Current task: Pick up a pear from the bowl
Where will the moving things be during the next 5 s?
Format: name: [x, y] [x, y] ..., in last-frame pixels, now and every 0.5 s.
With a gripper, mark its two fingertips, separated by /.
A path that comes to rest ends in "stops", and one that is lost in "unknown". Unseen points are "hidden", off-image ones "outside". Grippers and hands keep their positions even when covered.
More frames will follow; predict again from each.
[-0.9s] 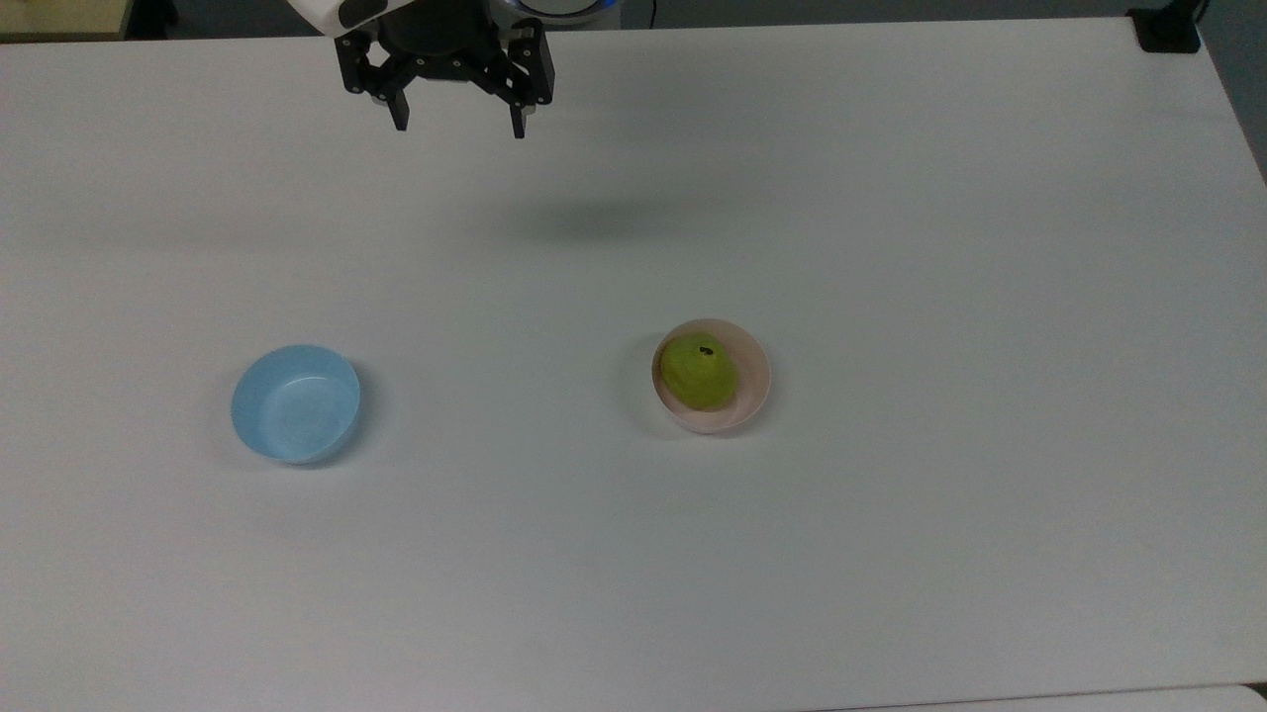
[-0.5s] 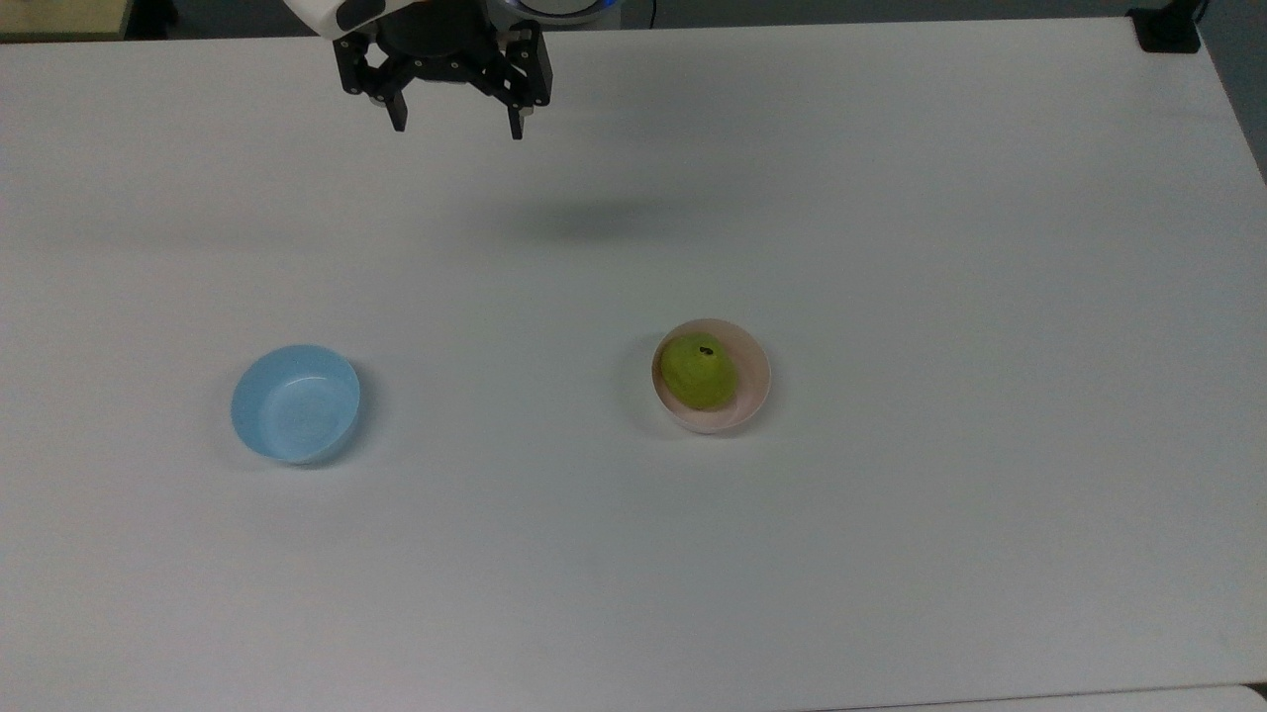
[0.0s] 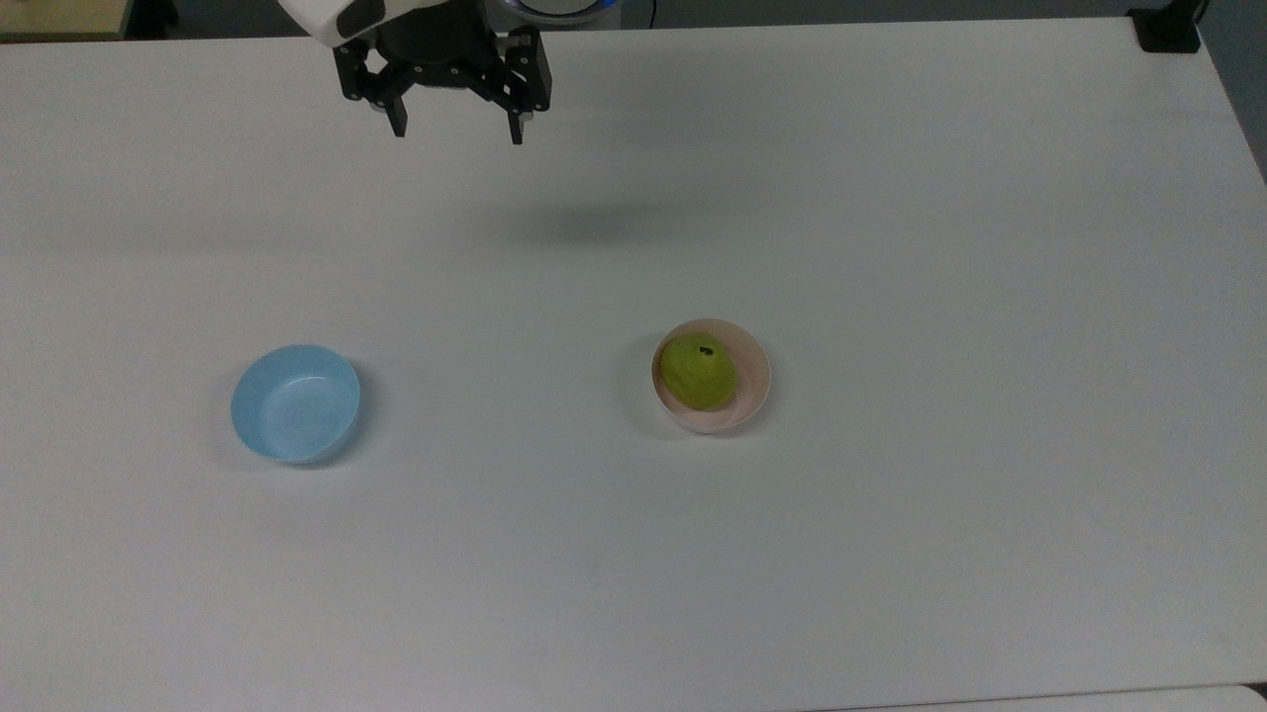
green pear: [697, 370] [697, 370] [697, 370] [698, 371] [703, 375] [712, 340] [613, 328] [511, 341] [501, 388] stops
gripper: [407, 129]/[513, 135] [576, 236]/[679, 226] [671, 322]/[765, 308] [673, 352]/[746, 341] [672, 372]/[735, 362] [680, 352]/[747, 344] [598, 311]/[673, 310] [424, 316]/[498, 323] [468, 379]/[532, 383] [438, 376]/[531, 383] [405, 178]/[512, 188]

